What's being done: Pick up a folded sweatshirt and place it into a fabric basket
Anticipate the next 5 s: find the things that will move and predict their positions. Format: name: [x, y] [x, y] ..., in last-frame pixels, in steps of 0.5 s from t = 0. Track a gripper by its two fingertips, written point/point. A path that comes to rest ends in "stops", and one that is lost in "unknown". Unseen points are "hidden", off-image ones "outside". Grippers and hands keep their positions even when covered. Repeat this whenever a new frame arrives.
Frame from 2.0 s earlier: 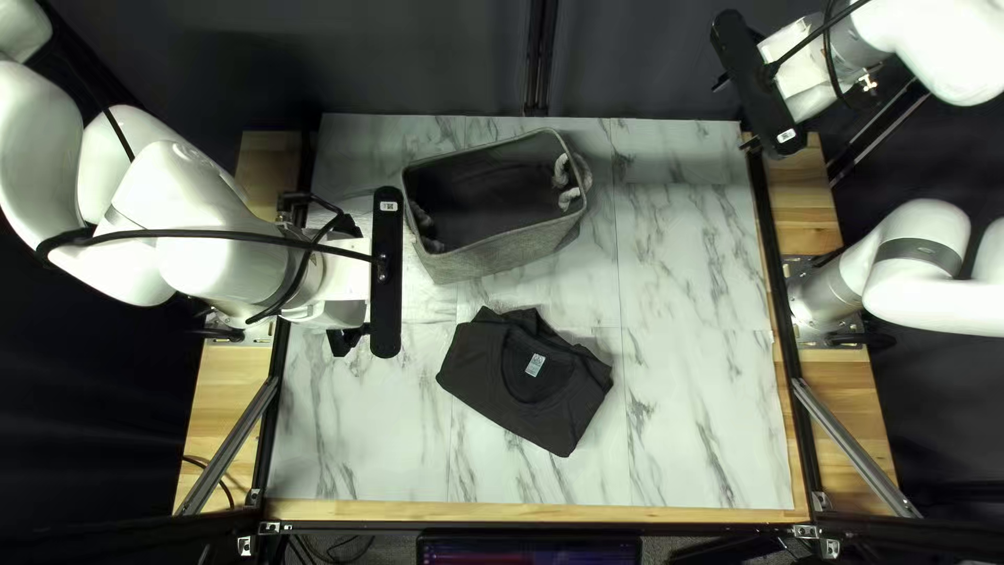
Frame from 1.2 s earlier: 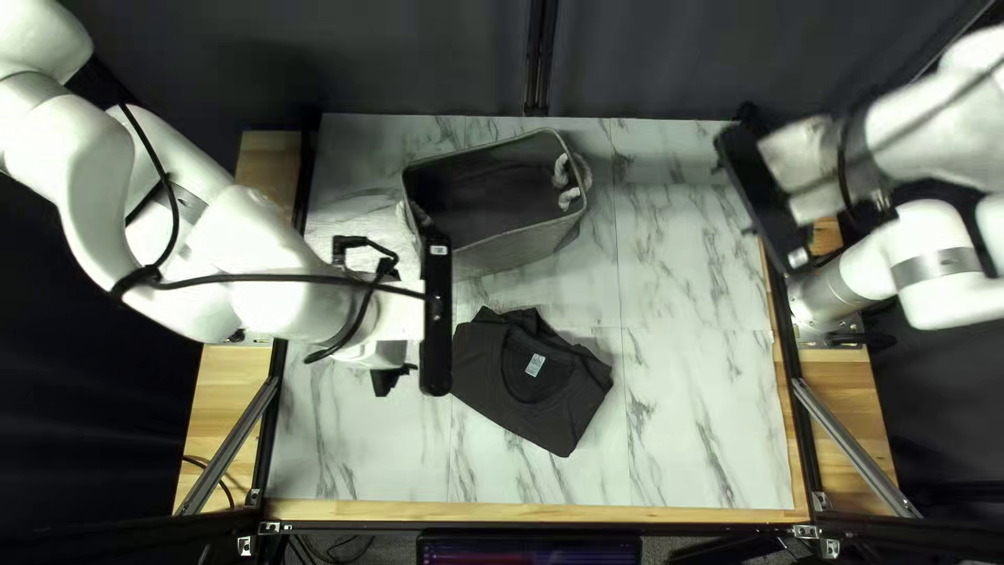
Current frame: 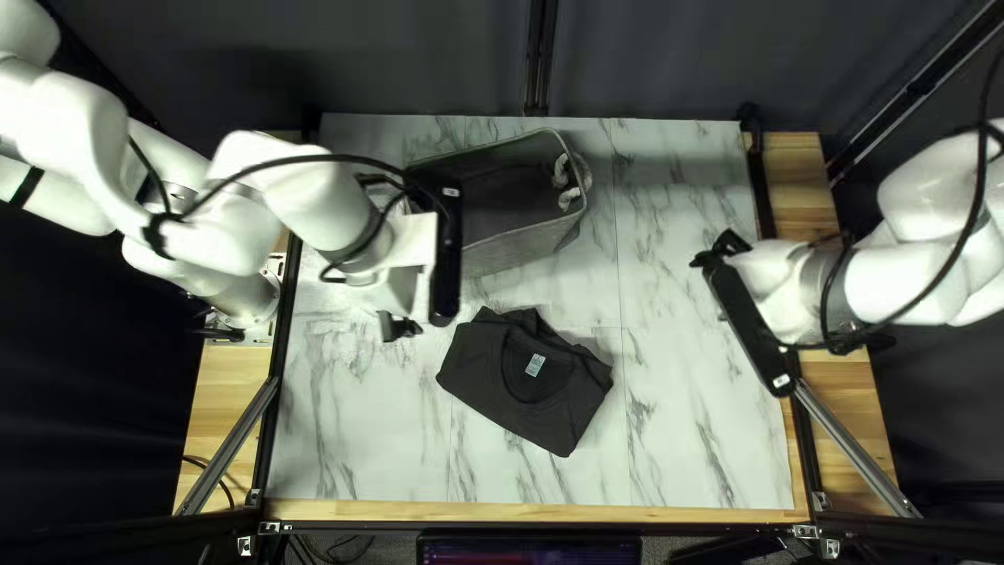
left gripper: [422, 331]/[424, 267] [460, 357]/[463, 294] [459, 355]/[460, 292] [464, 355]/[466, 293] [468, 357]/[472, 297] [467, 360]/[473, 301] [462, 361]/[468, 302] stops
right gripper: [689, 264]/[720, 319] [656, 324]/[691, 380] [629, 338]/[663, 394] [616, 352]/[649, 406] [600, 374]/[631, 422] [587, 384]/[616, 430] [578, 381]/[605, 426] [573, 378]/[596, 421] [570, 376]/[591, 414] [570, 379]/[584, 402] [573, 384]/[579, 391]

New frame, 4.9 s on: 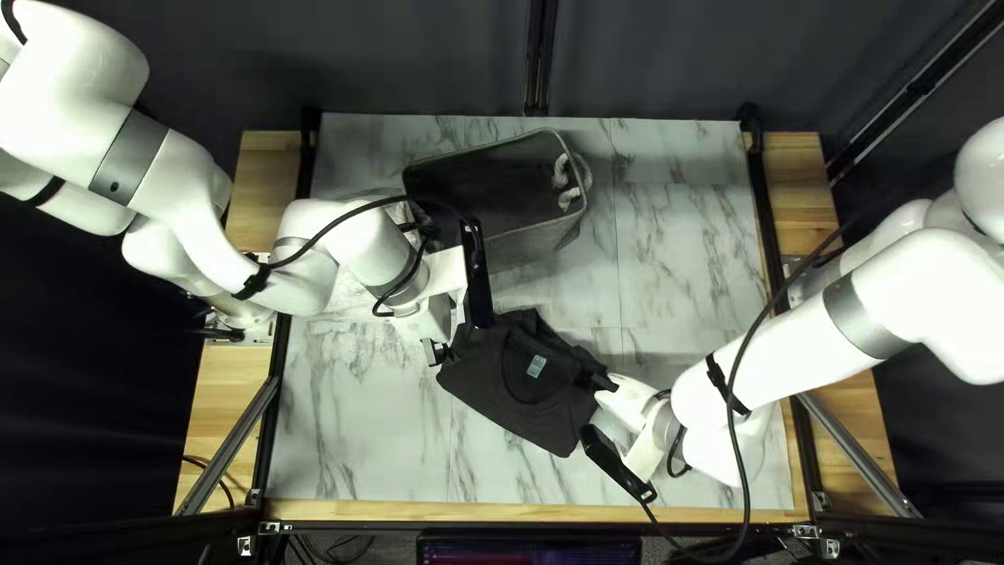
left gripper: [458, 359]/[466, 303] [460, 359]/[467, 303] [490, 357]/[496, 310] [499, 359]/[497, 320] [494, 355]/[494, 323] [495, 356]/[495, 330] [496, 362]/[495, 337] [497, 367]/[496, 345] [494, 361]/[495, 352] [490, 361]/[492, 356] [484, 337]/[486, 332]
right gripper: [571, 383]/[577, 391] [582, 387]/[586, 394] [590, 395]/[594, 402] [585, 395]/[590, 402] [584, 395]/[588, 402] [583, 395]/[588, 402] [583, 395]/[587, 402] [582, 395]/[587, 402] [581, 394]/[585, 401] [584, 389]/[588, 396] [591, 358]/[596, 364]

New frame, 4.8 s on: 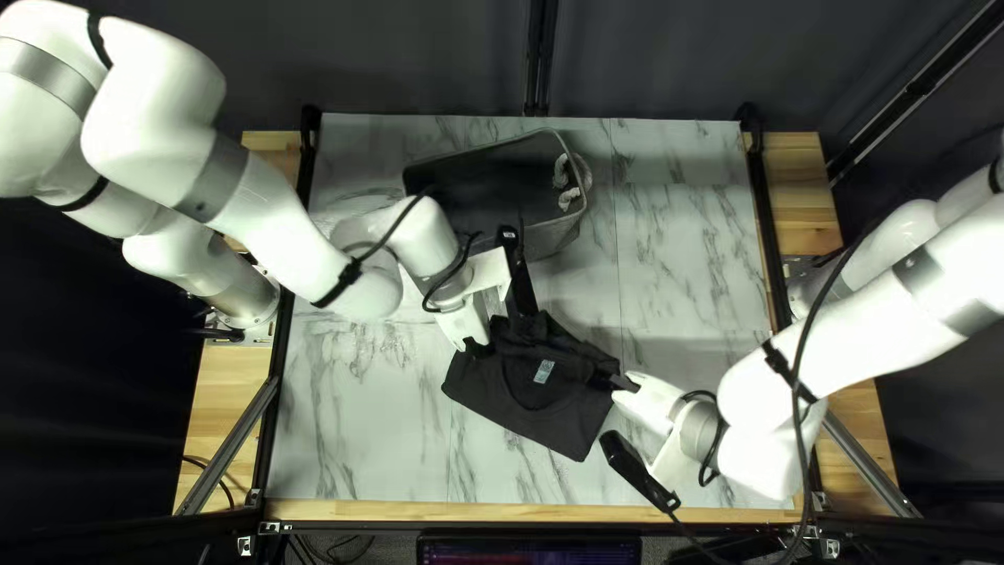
folded dark sweatshirt: [530, 383] [532, 321] [515, 217] [493, 183] [491, 185] [492, 197] [495, 204] stops
left gripper: [488, 358]/[489, 353] [476, 293]/[479, 288] [444, 209]/[447, 204] [429, 173]/[432, 168] [425, 182]/[428, 177] [434, 212]/[437, 197] [439, 220]/[443, 185] [433, 235]/[442, 180] [423, 277]/[433, 212] [417, 332]/[421, 263] [411, 387]/[409, 314]
right gripper: [588, 380]/[593, 386] [597, 310]/[602, 317] [577, 179]/[582, 185] [544, 138]/[549, 144] [532, 138]/[537, 144] [529, 163]/[539, 177] [537, 147]/[556, 186] [551, 142]/[578, 195] [577, 155]/[606, 210] [609, 169]/[637, 223] [642, 182]/[669, 237]

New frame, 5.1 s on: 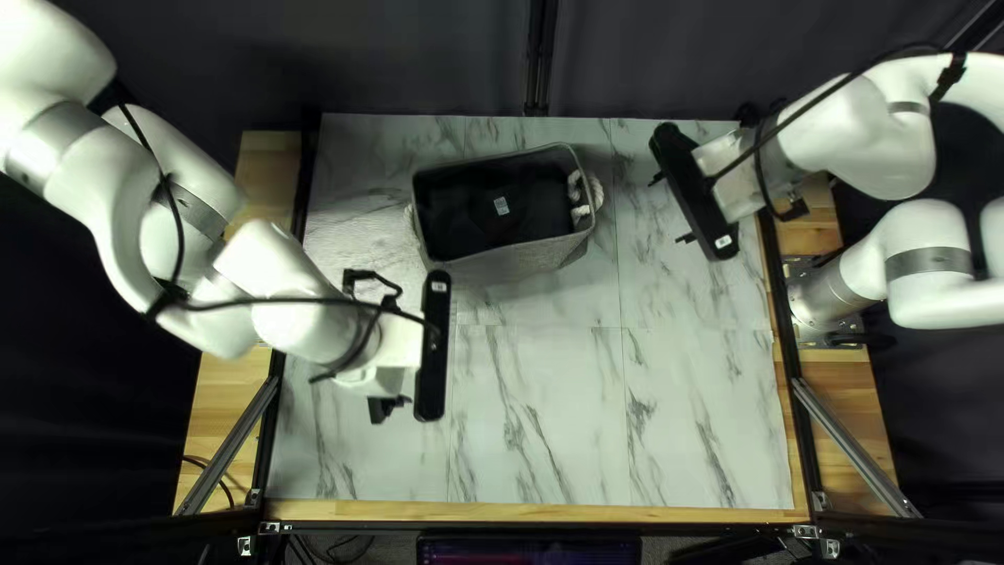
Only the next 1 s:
right gripper: [649, 185]/[676, 240] [658, 177]/[682, 233] [666, 168]/[688, 226]

